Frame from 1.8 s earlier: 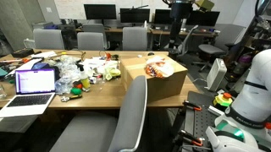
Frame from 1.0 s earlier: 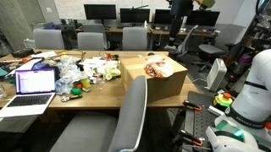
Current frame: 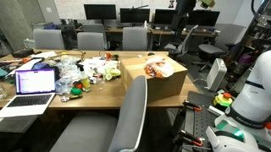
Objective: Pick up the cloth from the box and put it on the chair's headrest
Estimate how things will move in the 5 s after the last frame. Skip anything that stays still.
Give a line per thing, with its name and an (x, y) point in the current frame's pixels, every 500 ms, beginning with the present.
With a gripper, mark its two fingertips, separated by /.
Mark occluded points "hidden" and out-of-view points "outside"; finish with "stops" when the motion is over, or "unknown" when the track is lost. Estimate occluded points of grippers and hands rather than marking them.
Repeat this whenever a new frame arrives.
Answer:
gripper: (178, 37)/(172, 40) (174, 32)/(168, 35) (166, 31)/(158, 34) (164, 41)/(155, 42) (164, 48)/(155, 49) (163, 52)/(154, 53) (161, 58)/(152, 59) (160, 62)/(151, 62) (161, 64)/(152, 65) (162, 65)/(153, 67) (157, 68)/(148, 69)

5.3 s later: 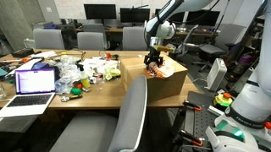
peach cloth with orange print: (160, 68) (160, 68) (160, 68) (160, 66) (158, 62) (155, 58) (153, 55) (150, 51) (147, 50) (147, 51) (148, 53)
gripper: (158, 70)/(148, 70) (157, 71)/(149, 71) (154, 70)/(152, 70) (155, 66)/(154, 66) (156, 57)/(156, 57) (156, 46)/(156, 46) (156, 35)/(155, 35) (152, 30)/(151, 31) (149, 30)/(148, 30) (149, 30)/(148, 30) (148, 31)/(148, 32)

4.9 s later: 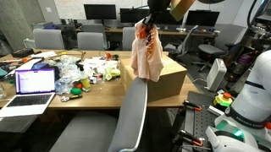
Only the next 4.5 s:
peach cloth with orange print: (147, 52) (149, 57) (155, 65) (156, 64) (153, 64) (147, 72) (141, 88) stops
gripper: (148, 30)/(148, 31) (150, 37)/(150, 38) (156, 42)/(156, 43) (159, 41)/(159, 42) (153, 40)/(153, 41) (149, 42)/(149, 43) (149, 36)/(151, 44) (149, 30)/(152, 43) (159, 27)/(160, 38) (179, 37)/(179, 44)

